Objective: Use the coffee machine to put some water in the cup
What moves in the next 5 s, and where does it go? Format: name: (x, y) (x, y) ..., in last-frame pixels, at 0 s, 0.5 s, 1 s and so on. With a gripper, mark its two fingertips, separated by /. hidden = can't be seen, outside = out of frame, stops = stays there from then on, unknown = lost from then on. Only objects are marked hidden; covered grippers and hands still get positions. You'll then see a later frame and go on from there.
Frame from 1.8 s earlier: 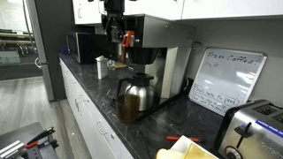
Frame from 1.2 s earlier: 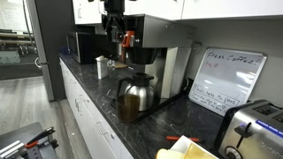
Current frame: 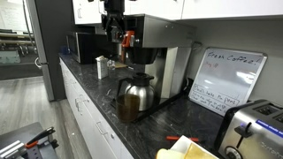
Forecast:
black robot gripper: (123, 41)/(109, 41) (123, 41)/(109, 41) (121, 41)/(106, 41) (107, 42)/(98, 42) (99, 43)/(94, 42) (94, 42)/(89, 42) (84, 41)/(78, 41) (80, 40)/(74, 41) (88, 38)/(82, 39) (99, 36)/(91, 39) (105, 35)/(95, 42)

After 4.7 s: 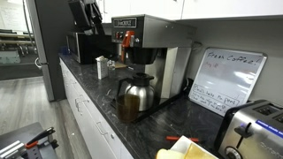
black robot gripper: (103, 36)/(94, 39) (106, 35)/(96, 43) (110, 34)/(99, 46) (114, 34)/(101, 50) (114, 34)/(101, 51) (114, 35)/(101, 51) (117, 36)/(104, 55) (123, 35)/(110, 57) (128, 34)/(114, 58) (131, 33)/(116, 58) (131, 32)/(116, 58)

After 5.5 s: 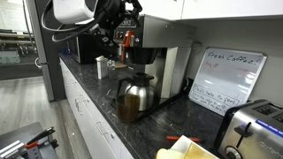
black robot gripper: (139, 27)/(120, 48) (139, 27)/(120, 47) (140, 26)/(120, 45) (141, 25)/(121, 40) (143, 27)/(123, 37) (142, 30)/(123, 37) (134, 28)/(117, 37) (126, 27)/(111, 36) (122, 26)/(107, 35) stops

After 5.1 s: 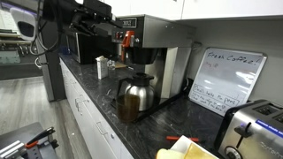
black robot gripper: (123, 27)/(108, 36) (127, 30)/(113, 38) (132, 33)/(118, 41) (133, 40)/(124, 42) (132, 43)/(127, 43) (132, 43)/(128, 43) (133, 42)/(129, 42) (132, 40)/(128, 40) (131, 38)/(127, 38) stops

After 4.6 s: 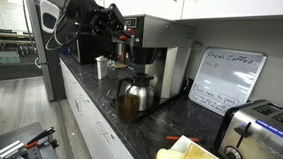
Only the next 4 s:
black robot gripper: (130, 37)/(127, 38) (130, 36)/(127, 36) (130, 35)/(127, 35) (130, 33)/(126, 34) (130, 31)/(126, 32) (130, 32)/(126, 33) (129, 35)/(121, 38) (127, 35)/(111, 44) (126, 33)/(108, 44)

